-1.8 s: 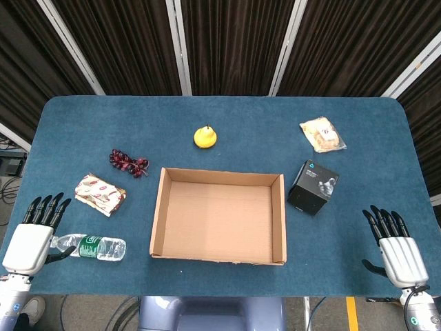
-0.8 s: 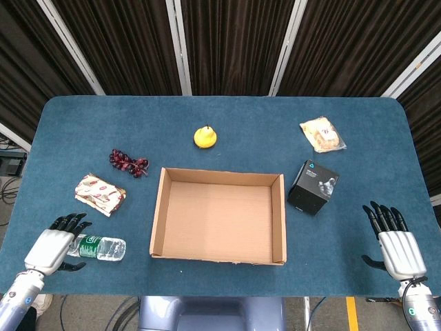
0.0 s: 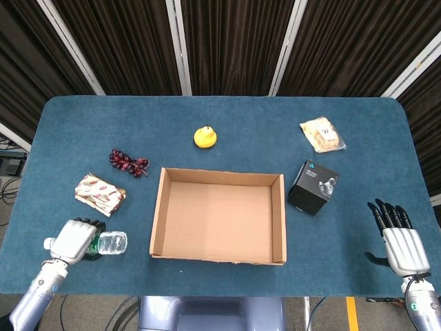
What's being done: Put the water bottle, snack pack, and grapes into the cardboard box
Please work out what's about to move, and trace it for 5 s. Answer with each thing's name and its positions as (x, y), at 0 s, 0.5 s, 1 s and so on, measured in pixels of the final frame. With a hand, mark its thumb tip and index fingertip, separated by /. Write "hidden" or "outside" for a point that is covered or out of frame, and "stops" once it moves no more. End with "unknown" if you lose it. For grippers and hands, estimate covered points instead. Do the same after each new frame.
clear water bottle with green label: (87, 243) (107, 246) (168, 227) (236, 224) (240, 237) (238, 243) stops
left robot hand: (100, 254)/(105, 225) (112, 261)/(117, 231) (170, 243)/(180, 210) (238, 240)/(248, 210) (231, 249)/(256, 211) (211, 247)/(241, 204) (157, 234)/(182, 188) (107, 226)/(126, 180) (94, 221)/(108, 178) (97, 216)/(108, 180) (100, 212)/(108, 187)
right robot hand: (365, 253)/(367, 202) (365, 254)/(368, 203) (367, 257)/(371, 205) (373, 257)/(379, 204) (376, 256)/(382, 203) (374, 257)/(379, 205) (371, 257)/(376, 206) (369, 257)/(372, 206) (369, 255)/(372, 205) stops

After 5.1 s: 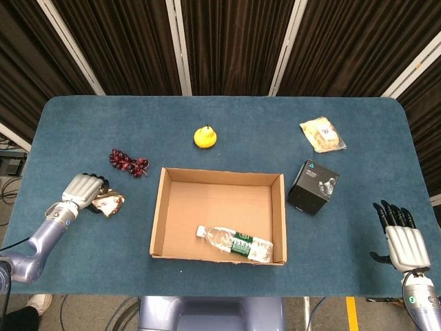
white and red snack pack: (102, 198) (96, 184) (157, 187) (240, 208) (245, 225) stops
bunch of dark red grapes: (129, 163) (129, 163) (129, 163) (129, 163) (129, 163) (129, 163) (129, 163) (129, 163) (127, 162) (139, 162) (186, 181)
left robot hand: (101, 211)/(107, 188) (101, 195)/(100, 177) (156, 204)/(158, 185) (228, 221)/(235, 201) (201, 230)/(226, 186) (127, 189)/(141, 142) (112, 180)/(120, 139) (127, 180)/(134, 148) (127, 173)/(132, 157) (139, 174)/(143, 156) (185, 191)/(192, 171)
right robot hand: (370, 252)/(373, 203) (368, 255)/(371, 204) (367, 257)/(369, 205) (371, 257)/(375, 206) (373, 259)/(377, 207) (371, 259)/(374, 207) (369, 257)/(372, 206) (369, 254)/(372, 204) (369, 256)/(371, 205) (364, 259)/(366, 208) (363, 262)/(363, 210)

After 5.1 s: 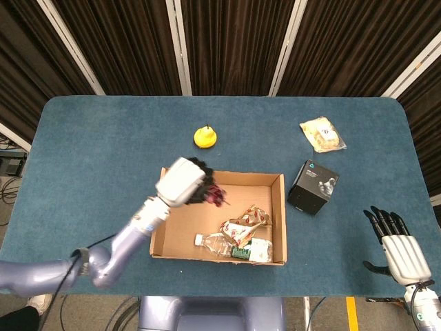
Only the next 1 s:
bunch of dark red grapes: (207, 191) (223, 220) (199, 220)
left robot hand: (205, 199)/(212, 179) (224, 225)/(249, 190) (205, 234)/(232, 187)
right robot hand: (363, 262)/(364, 210) (371, 263)/(373, 210) (367, 263)/(369, 210)

